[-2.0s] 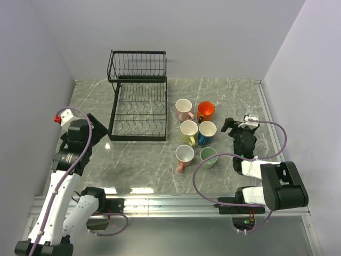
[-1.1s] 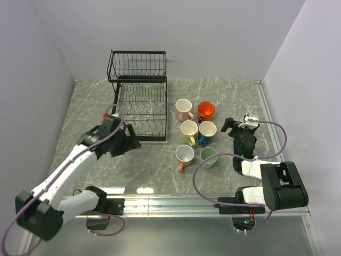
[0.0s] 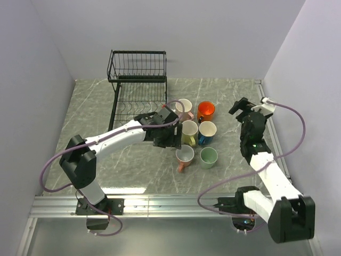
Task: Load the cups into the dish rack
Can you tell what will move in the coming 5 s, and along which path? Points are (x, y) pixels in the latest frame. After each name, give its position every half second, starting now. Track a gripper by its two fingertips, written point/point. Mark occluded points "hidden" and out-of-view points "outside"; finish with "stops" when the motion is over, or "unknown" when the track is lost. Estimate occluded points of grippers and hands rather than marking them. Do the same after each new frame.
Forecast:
salmon floral mug: (184, 157) (182, 158) (176, 151) (158, 111) (164, 89) (170, 88) (170, 88) (165, 77) (166, 42) (152, 63) (156, 56)
robot's left gripper: (165, 147)/(180, 148) (175, 158)/(177, 158) (168, 150)/(170, 150) (151, 112)/(153, 111) (164, 89)/(164, 88) (169, 89)/(169, 88) (171, 93)/(171, 92) (154, 91)/(161, 83) (124, 129)/(136, 120) (114, 139)/(127, 132) (111, 141)/(123, 134)
robot's right gripper: (237, 102)/(253, 110) (246, 106)/(263, 115) (237, 100)/(253, 106) (207, 91)/(223, 96) (171, 114)/(176, 118) (170, 107)/(171, 110) (168, 103)/(168, 103) (164, 90)/(165, 90) (163, 50)/(165, 51) (152, 72)/(154, 72) (157, 64)/(159, 64)

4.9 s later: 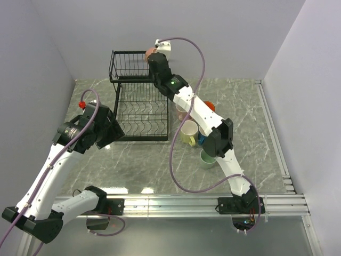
salmon floral mug: (155, 57) (162, 52) (158, 60) (158, 62) stops
yellow mug: (189, 132) (189, 132) (189, 132) (189, 132) (189, 132) (189, 132) (189, 132) (189, 132) (188, 132) (187, 131) (181, 130)
robot's left gripper: (111, 141)/(123, 134) (112, 143)/(124, 136) (109, 146)/(121, 138) (106, 149)/(118, 140) (106, 150)/(117, 142) (106, 152)/(117, 143) (114, 146)/(126, 138) (158, 132)/(171, 128) (177, 128)/(189, 126) (180, 132)/(181, 132) (174, 131)/(175, 131)
robot's right gripper: (155, 66)/(157, 66) (161, 61)/(164, 62) (156, 70)/(159, 70) (153, 71)/(164, 72) (151, 74)/(163, 75) (151, 76)/(163, 76) (179, 48)/(197, 52) (195, 112)/(209, 114) (217, 123)/(230, 127) (210, 126)/(224, 128) (204, 125)/(217, 127)

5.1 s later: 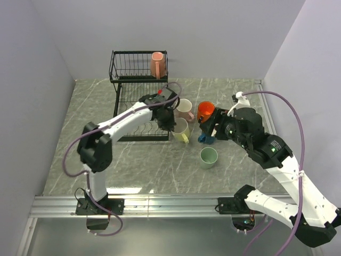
yellow mug: (180, 130) (163, 118) (166, 125) (167, 126) (166, 124) (165, 123) (164, 120) (159, 121) (160, 120) (167, 113) (172, 110)
robot's left gripper: (172, 130)/(173, 130) (155, 119)/(155, 118) (157, 123)/(157, 123) (158, 123)/(158, 123) (158, 123)/(158, 123) (158, 122)/(158, 122) (157, 119)/(157, 119) (156, 122)/(161, 121) (145, 125)/(156, 122) (128, 126)/(142, 122) (148, 117)/(163, 121)
robot's right gripper: (201, 125)/(214, 126) (186, 117)/(194, 122) (175, 115)/(175, 123) (172, 117)/(169, 125) (172, 115)/(168, 124) (170, 114)/(166, 123) (167, 110)/(163, 119) (162, 112)/(160, 123) (163, 110)/(161, 121) (171, 104)/(170, 116) (172, 100)/(180, 109)

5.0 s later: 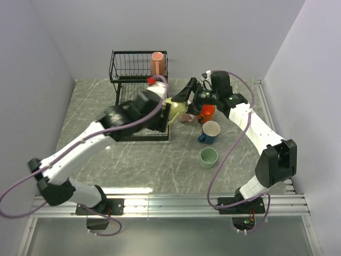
yellow mug: (173, 110) (175, 118) (175, 118) (175, 121) (177, 125) (178, 128) (178, 132) (179, 132) (180, 131) (179, 132) (177, 131)
robot's left gripper: (151, 117)/(166, 122) (164, 129)/(175, 138) (171, 130)/(178, 137) (170, 130)/(175, 134) (170, 134)/(176, 140) (170, 136)/(175, 141) (169, 138)/(176, 144) (165, 138)/(175, 146) (165, 139)/(174, 146) (166, 137)/(174, 144) (169, 141)/(170, 143)
robot's right gripper: (172, 100)/(180, 110) (176, 109)/(186, 118) (174, 111)/(183, 121) (175, 115)/(184, 125) (179, 125)/(188, 135) (179, 125)/(188, 136) (180, 129)/(188, 139) (181, 129)/(189, 140) (182, 129)/(190, 140) (180, 129)/(188, 140) (177, 128)/(185, 140)

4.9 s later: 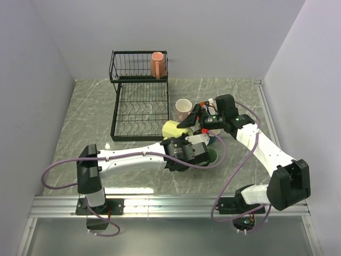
yellow mug: (177, 131) (177, 131) (170, 117) hidden hidden (134, 45) (137, 49) (138, 51) (140, 55) (141, 57) (140, 58)
robot's left gripper: (169, 141)/(170, 142) (170, 140)/(171, 142) (166, 127)/(168, 129) (162, 125)/(164, 127) (147, 99)/(149, 99) (135, 58)/(138, 58) (140, 62)/(142, 62) (140, 63)/(142, 63) (141, 66)/(143, 66) (143, 68)/(145, 68) (141, 69)/(143, 69)
robot's right gripper: (177, 128)/(185, 139) (178, 127)/(186, 138) (173, 109)/(181, 120) (178, 85)/(183, 99) (184, 86)/(189, 100) (181, 118)/(189, 129) (192, 134)/(201, 144) (195, 135)/(205, 148) (195, 136)/(205, 149) (195, 139)/(206, 151) (194, 136)/(205, 147)

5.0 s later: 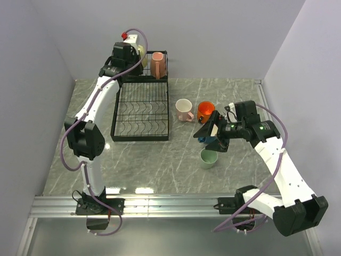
light pink mug: (184, 110) (184, 110) (184, 110) (184, 110) (184, 110) (184, 110) (184, 110) (185, 103) (186, 94) (186, 85) (185, 81)
robot's left gripper: (141, 68)/(143, 68) (141, 74)/(143, 74) (138, 72)/(146, 72) (130, 69)/(143, 68) (128, 76)/(141, 74) (139, 103)/(151, 102) (133, 112)/(144, 110) (131, 114)/(142, 113) (124, 106)/(142, 102) (133, 83)/(139, 76) (161, 96)/(165, 93)
robot's right gripper: (195, 136)/(205, 147) (193, 135)/(204, 146) (194, 134)/(205, 146) (194, 132)/(205, 143) (190, 115)/(204, 120) (181, 97)/(194, 100) (182, 108)/(192, 109) (184, 113)/(186, 113) (192, 100)/(194, 101) (181, 95)/(181, 97) (173, 85)/(172, 87)

